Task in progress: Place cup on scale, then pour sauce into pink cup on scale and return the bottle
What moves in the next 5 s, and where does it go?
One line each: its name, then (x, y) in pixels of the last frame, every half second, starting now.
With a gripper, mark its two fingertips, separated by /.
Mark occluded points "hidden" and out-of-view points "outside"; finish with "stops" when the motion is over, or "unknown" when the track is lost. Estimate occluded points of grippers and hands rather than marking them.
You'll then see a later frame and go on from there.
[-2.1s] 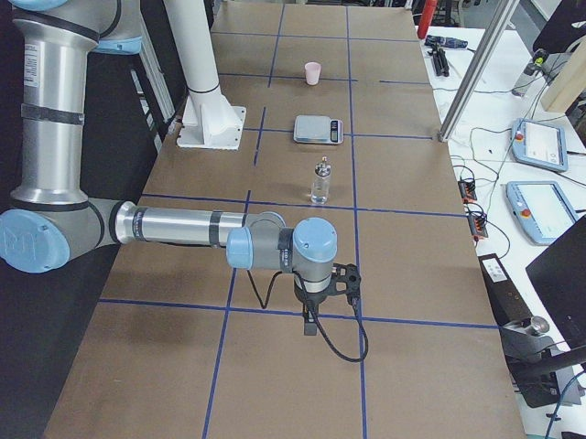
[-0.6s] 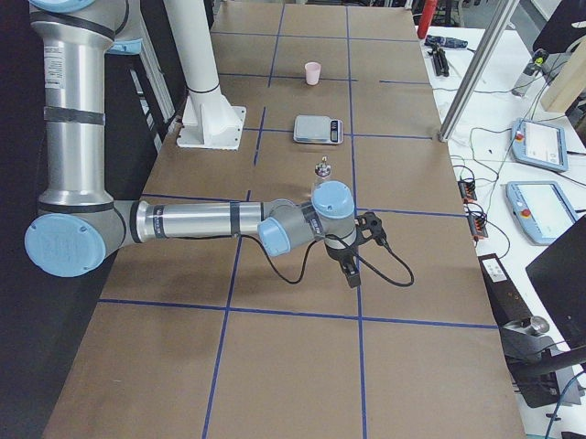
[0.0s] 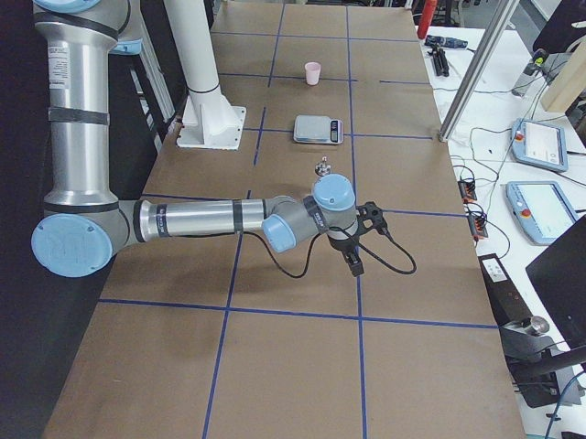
pink cup: (312, 73) (312, 73) (312, 73) (312, 73) (312, 73) (312, 73) (312, 76) (312, 93) (311, 110) (312, 115) (314, 116)
robot's left gripper: outside/(350, 4) (342, 24)/(337, 28) (328, 43)/(326, 47) (319, 58)/(318, 62) (314, 64)/(313, 69) (312, 67)/(312, 68) (314, 67)/(314, 68) (317, 82)/(317, 82) (311, 105)/(311, 105) stops

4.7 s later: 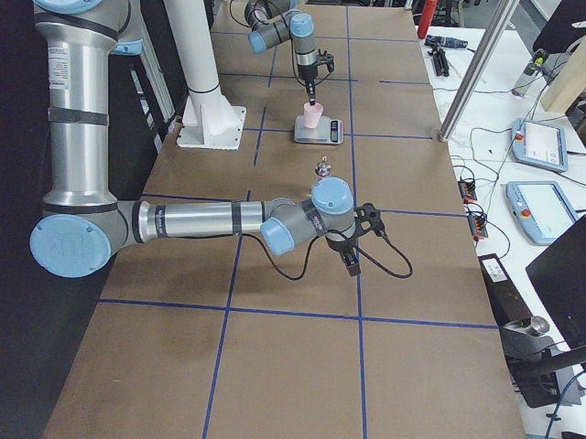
robot's left gripper: (312, 107)/(312, 107) (316, 108)/(316, 109) (317, 109)/(317, 111) (318, 101)/(318, 109) (327, 61)/(322, 72) (342, 22)/(336, 33) (343, 3)/(338, 11) outside/(331, 3) outside/(324, 3) stops
robot's right gripper: (340, 244)/(352, 271) (340, 244)/(352, 271) (340, 244)/(352, 271) (340, 244)/(352, 270) (339, 218)/(349, 245) (330, 169)/(334, 195) (316, 138)/(317, 163) (301, 129)/(299, 150) (293, 137)/(292, 157) (299, 165)/(299, 185) (303, 177)/(303, 196)

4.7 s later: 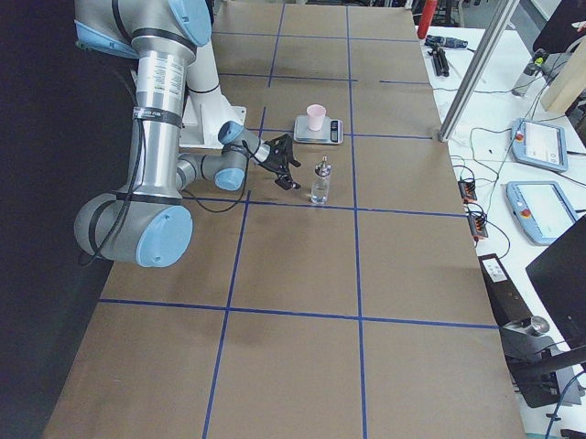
clear glass sauce bottle: (320, 183) (320, 183) (320, 183) (320, 183) (320, 183) (320, 183) (321, 180) (322, 174) (324, 167) (327, 159) (333, 143)
robot's right gripper: (301, 172)/(301, 192) (304, 179)/(304, 198) (307, 180)/(308, 198) (311, 180)/(312, 198) (317, 177)/(318, 195) (322, 176)/(323, 194) (326, 177)/(327, 195) (328, 177)/(329, 191) (330, 162)/(332, 174) (334, 156)/(337, 168) (342, 136)/(346, 145)

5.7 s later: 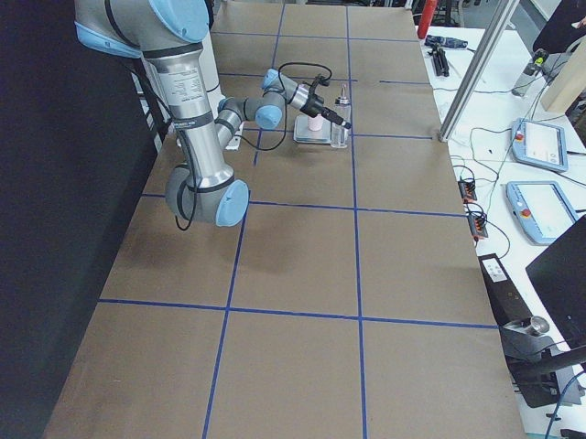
clear glass sauce bottle: (341, 121) (335, 123) (334, 123) (333, 121) (333, 118) (332, 117) (332, 117) (332, 117) (332, 115) (332, 110) (329, 102)
robot's right gripper: (345, 124)/(349, 127) (339, 127)/(344, 121) (341, 129)/(345, 116) (342, 125)/(345, 111) (340, 125)/(342, 109) (340, 124)/(342, 109) (340, 124)/(342, 109) (340, 124)/(342, 109) (339, 123)/(341, 108) (337, 118)/(341, 106) (335, 107)/(340, 101)

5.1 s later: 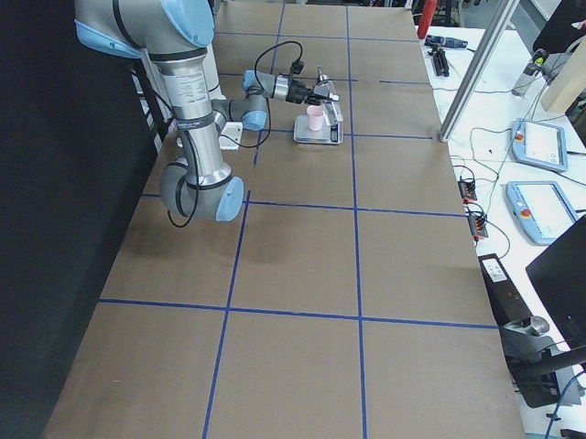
clear glass sauce bottle: (329, 100) (325, 120) (321, 139) (318, 159) (317, 168) (316, 177) (314, 178) stops
robot's right gripper: (334, 105)/(339, 100) (331, 107)/(335, 114) (326, 137)/(329, 147) (326, 157)/(326, 168) (328, 174)/(326, 186) (324, 175)/(322, 187) (322, 175)/(320, 187) (321, 177)/(320, 189) stops

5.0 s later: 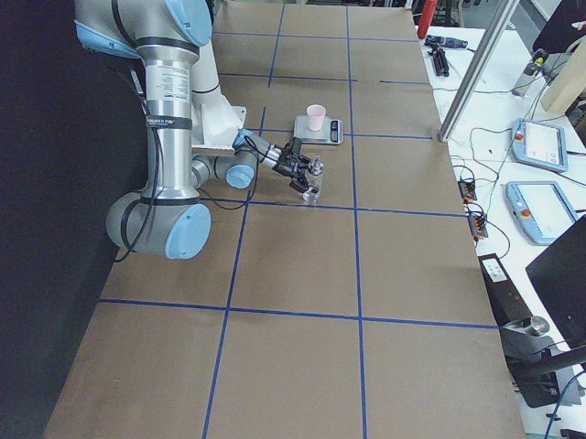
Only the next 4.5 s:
robot's right gripper: (321, 175)/(318, 191) (318, 174)/(315, 191) (300, 174)/(299, 191) (291, 181)/(290, 198) (291, 204)/(292, 223) (300, 259)/(305, 283) (303, 288)/(310, 318) (333, 290)/(340, 323) (334, 303)/(338, 338) (323, 307)/(325, 343)

